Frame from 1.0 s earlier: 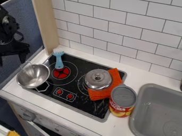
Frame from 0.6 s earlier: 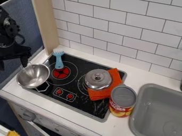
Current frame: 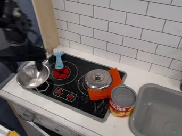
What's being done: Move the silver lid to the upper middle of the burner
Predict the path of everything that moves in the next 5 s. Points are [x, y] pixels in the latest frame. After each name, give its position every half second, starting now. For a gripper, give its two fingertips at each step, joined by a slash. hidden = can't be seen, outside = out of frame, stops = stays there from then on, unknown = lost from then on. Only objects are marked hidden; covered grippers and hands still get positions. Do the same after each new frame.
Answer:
silver lid: [98, 79] [98, 79] [98, 79] [98, 79] [98, 80] [96, 81] [90, 76] [85, 70] [79, 64] [78, 63] [80, 64]
black robot gripper: [15, 72]/[39, 71] [47, 74]/[71, 72] [64, 75]/[86, 76] [82, 76]/[101, 80] [90, 78]/[101, 80] [91, 79]/[99, 80] [86, 75]/[93, 76] [80, 69]/[87, 69] [74, 63]/[81, 63] [70, 60]/[80, 61] [68, 60]/[82, 60]

